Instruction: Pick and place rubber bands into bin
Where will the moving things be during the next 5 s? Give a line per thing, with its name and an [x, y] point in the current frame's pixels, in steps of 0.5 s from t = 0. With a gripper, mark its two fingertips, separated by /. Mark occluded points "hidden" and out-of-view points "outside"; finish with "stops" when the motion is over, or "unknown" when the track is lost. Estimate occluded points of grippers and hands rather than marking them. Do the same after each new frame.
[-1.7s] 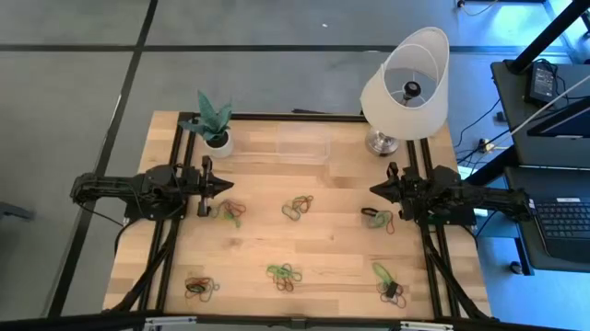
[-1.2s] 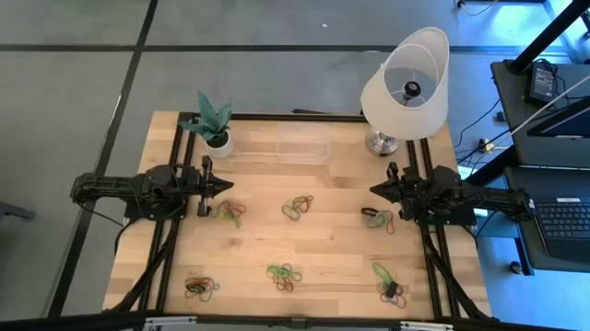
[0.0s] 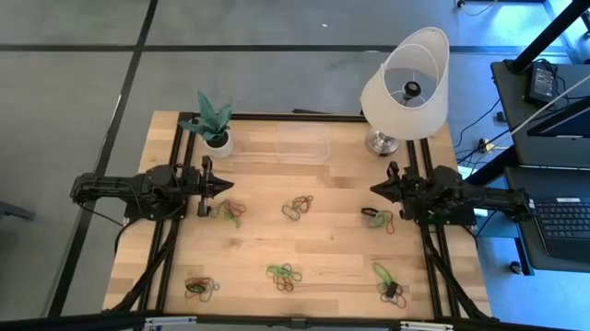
robot's right gripper: [372, 190]/[371, 189] [373, 190]/[373, 190] [340, 184]/[340, 184] [365, 202]/[366, 199] [363, 213]/[364, 203] [369, 217]/[371, 205] [366, 211]/[366, 211] [359, 207]/[359, 207] [357, 212]/[358, 210] [351, 215]/[353, 212] [350, 216]/[351, 213]

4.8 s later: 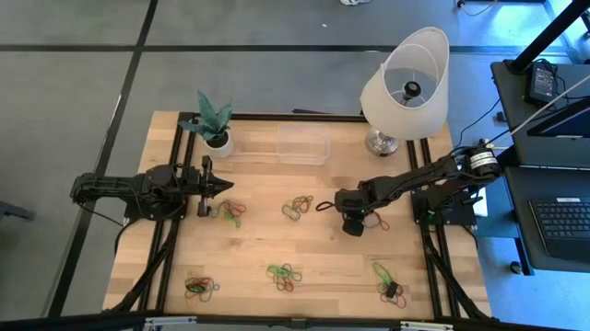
robot's right gripper: [350, 216]/[351, 213] [348, 218]/[350, 212] [343, 216]/[346, 206] [345, 212]/[345, 211] [341, 205]/[341, 204] [354, 204]/[354, 204] [356, 205]/[356, 204] [356, 211]/[359, 204] [358, 209]/[362, 201] [356, 212]/[360, 203] [357, 210]/[358, 207]

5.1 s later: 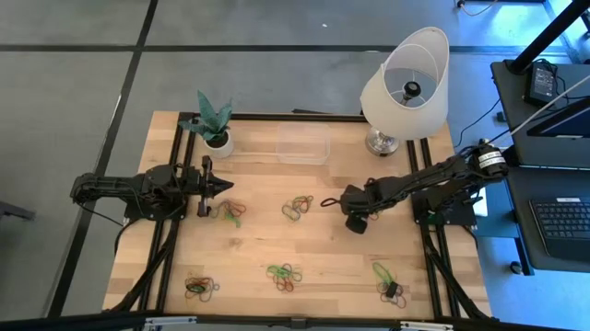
robot's left gripper: [234, 185]/[234, 185] [234, 185]/[234, 185] [234, 185]/[234, 185] [234, 185]/[234, 185] [234, 185]/[234, 185] [234, 185]/[234, 185] [234, 181]/[234, 181] [233, 172]/[233, 172] [256, 186]/[256, 186] [253, 220]/[253, 220] [245, 222]/[243, 228]
robot's right gripper: [356, 209]/[357, 208] [339, 193]/[340, 193] [306, 152]/[306, 152] [301, 151]/[303, 149] [300, 149]/[305, 144] [306, 155]/[306, 154] [340, 190]/[340, 190] [359, 205]/[359, 204] stops

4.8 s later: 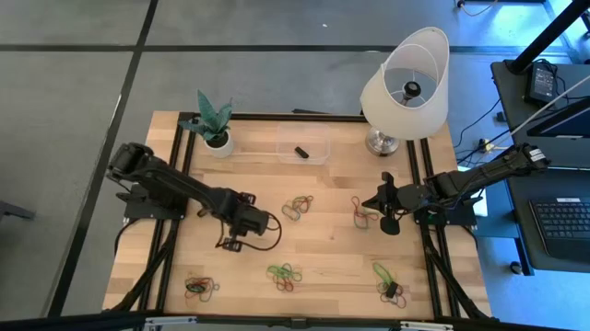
robot's left gripper: [247, 226]/[246, 230] [241, 219]/[237, 227] [239, 222]/[236, 228] [243, 228]/[243, 228] [271, 219]/[271, 219] [306, 149]/[306, 150] [302, 137]/[302, 137] [301, 136]/[302, 139] [292, 136]/[293, 141] [297, 159]/[297, 159] [301, 207]/[301, 207]
robot's right gripper: [362, 206]/[362, 206] [362, 206]/[362, 206] [363, 206]/[363, 206] [363, 206]/[363, 206] [363, 206]/[363, 206] [363, 206]/[363, 205] [362, 196]/[362, 196] [361, 190]/[361, 190] stops

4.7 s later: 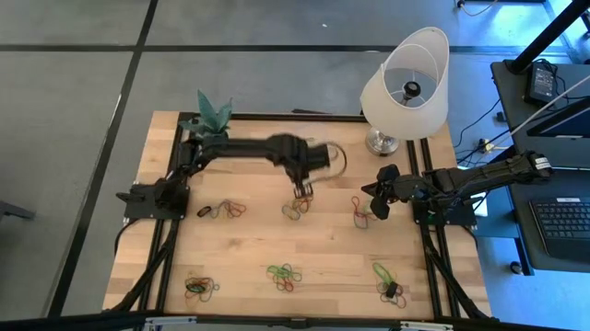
robot's left gripper: [301, 178]/[301, 178] [294, 218]/[294, 218] [255, 232]/[255, 232] [240, 240]/[240, 240] [239, 240]/[239, 241] [239, 240]/[239, 240] [239, 240]/[239, 240] [238, 241]/[238, 242] [238, 241]/[238, 241] stops
robot's right gripper: [362, 189]/[362, 189] [360, 190]/[360, 189] [335, 197]/[335, 197] [303, 241]/[303, 239] [298, 264]/[298, 258] [297, 269]/[296, 263] [297, 268]/[297, 265] [305, 262]/[305, 262] [303, 250]/[303, 250] [298, 226]/[298, 226] [294, 157]/[294, 157]

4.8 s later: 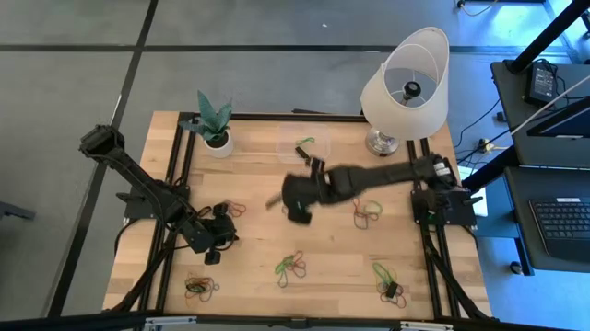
robot's left gripper: [239, 239]/[239, 240] [245, 227]/[245, 227] [250, 211]/[250, 212] [251, 208]/[251, 208] [251, 209]/[251, 209] [252, 218]/[252, 218] [249, 229]/[249, 229] [250, 248]/[251, 249] [249, 271]/[249, 272] [229, 277]/[231, 283] [218, 282]/[219, 288]
robot's right gripper: [294, 184]/[294, 184] [298, 125]/[298, 125] [309, 131]/[309, 131] [310, 143]/[310, 143] [308, 144]/[309, 139] [309, 142]/[309, 141] [332, 201]/[332, 201] [353, 224]/[353, 224] [367, 235]/[367, 235] stops

